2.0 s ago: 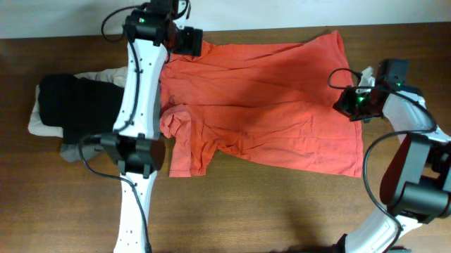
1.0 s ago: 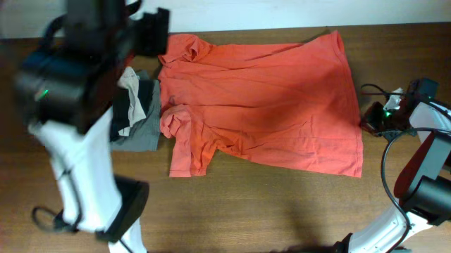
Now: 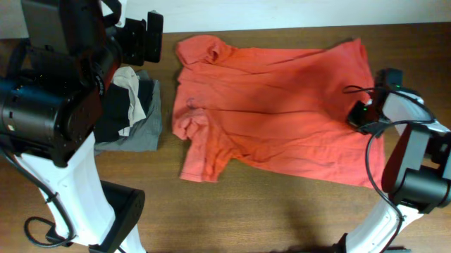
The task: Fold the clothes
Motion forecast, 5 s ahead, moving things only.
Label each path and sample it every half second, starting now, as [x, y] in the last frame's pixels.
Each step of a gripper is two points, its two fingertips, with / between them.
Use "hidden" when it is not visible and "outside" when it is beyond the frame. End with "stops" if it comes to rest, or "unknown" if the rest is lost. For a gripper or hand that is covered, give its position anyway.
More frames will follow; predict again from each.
red T-shirt: [283, 110] [287, 111] [288, 112] [288, 112] [288, 112] [288, 112] [288, 112] [287, 113] [284, 116] [280, 119] [279, 120]
robot's left gripper: [106, 8]/[166, 21] [90, 34]/[150, 44] [134, 103]/[178, 107] [178, 162]/[209, 162] [192, 173]/[215, 177] [198, 178]/[198, 178] [199, 165]/[199, 165] [197, 175]/[197, 175] [202, 194]/[202, 194] [179, 211]/[205, 212] [195, 148]/[216, 151]
robot's right gripper: [356, 129]/[356, 130] [346, 117]/[360, 125] [354, 101]/[376, 114] [354, 103]/[375, 116] [354, 103]/[375, 116] [354, 104]/[375, 117] [354, 104]/[374, 117] [354, 105]/[374, 117] [354, 104]/[374, 117] [355, 104]/[374, 116] [355, 121]/[373, 133]

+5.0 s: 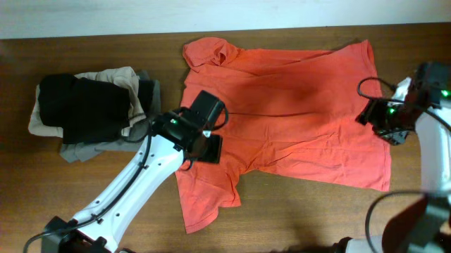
red T-shirt: [279, 120] [278, 120] [278, 120] [278, 120] [281, 122] [292, 128] [295, 129] [295, 129] [281, 125] [265, 120] [268, 121]
robot's left gripper: [195, 148]/[216, 151] [193, 122]/[208, 126] [196, 130]/[207, 135] [193, 128]/[209, 135] [195, 120]/[213, 128] [194, 122]/[212, 130] [208, 86]/[222, 93] [221, 96]/[221, 96] [192, 89]/[192, 89] [179, 86]/[196, 90] [174, 55]/[197, 60]
robot's right gripper: [355, 121]/[373, 133] [367, 143]/[371, 147] [371, 166]/[372, 167] [390, 167]/[390, 167] [360, 148]/[361, 148] [379, 163]/[379, 164] [369, 132]/[371, 133] [366, 124]/[368, 125] [365, 124]/[367, 126] [360, 129]/[362, 131] [345, 164]/[347, 166]

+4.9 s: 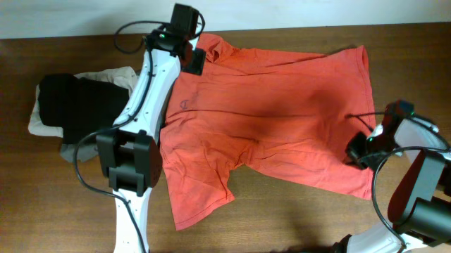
red T-shirt: [265, 120] [282, 124] [284, 124] [285, 124] [285, 124] [285, 124] [285, 124] [285, 124] [286, 123] stops
robot's left gripper: [175, 58]/[197, 63] [170, 51]/[194, 56] [156, 51]/[185, 58] [105, 79]/[157, 87] [156, 143]/[191, 146] [175, 205]/[202, 203] [186, 226]/[210, 229] [199, 226]/[199, 226] [203, 211]/[204, 211] [207, 184]/[208, 184] [186, 154]/[187, 154]
robot's right gripper: [343, 163]/[345, 165] [370, 165]/[372, 167] [366, 144]/[370, 148] [377, 106]/[394, 117] [370, 117]/[391, 132] [375, 117]/[397, 135] stops

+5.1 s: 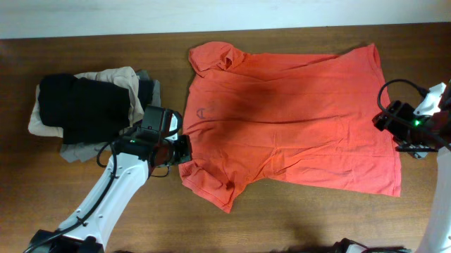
robot's left gripper: [187, 151]/[187, 151] [178, 180]/[191, 177] [182, 183]/[200, 181] [198, 175]/[198, 175] [188, 151]/[188, 151] [182, 153]/[189, 148] stops
robot's right gripper: [374, 118]/[395, 136] [373, 118]/[395, 136] [373, 118]/[395, 136] [373, 118]/[395, 136] [373, 118]/[395, 136] [355, 123]/[378, 137] [261, 154]/[278, 160] [222, 177]/[241, 185] [219, 182]/[235, 191] [220, 185]/[229, 190] [222, 186]/[222, 186]

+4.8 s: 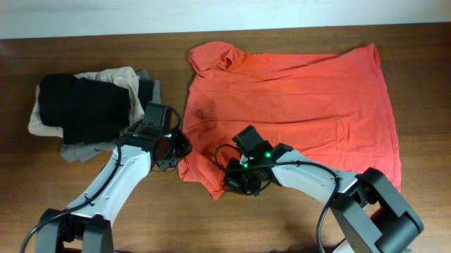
robot's right gripper: [224, 189]/[224, 189] [221, 179]/[221, 179] [228, 165]/[228, 165] [235, 158]/[235, 158] [239, 144]/[245, 148] [229, 165]/[241, 170] [229, 175]/[242, 181] [230, 179]/[244, 185] [225, 182]/[238, 188] [224, 181]/[229, 183] [223, 174]/[223, 174]

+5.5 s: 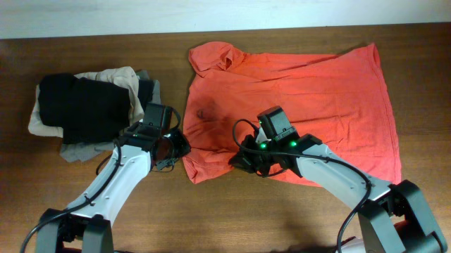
robot's left gripper: [178, 153]/[186, 147] [179, 145]/[188, 144] [184, 137]/[193, 140] [184, 137]/[193, 140] [184, 137]/[193, 140] [183, 137]/[192, 140] [150, 112]/[169, 115] [89, 116]/[120, 111] [94, 120]/[127, 115] [101, 118]/[133, 114] [102, 118]/[133, 114]
robot's right gripper: [230, 162]/[230, 162] [231, 161]/[231, 161] [226, 159]/[226, 159] [219, 149]/[219, 149] [232, 136]/[233, 143] [247, 133]/[253, 139] [242, 145]/[253, 135] [229, 177]/[234, 161] [235, 162]/[235, 161] [240, 155]/[240, 155] [244, 157]/[247, 156]

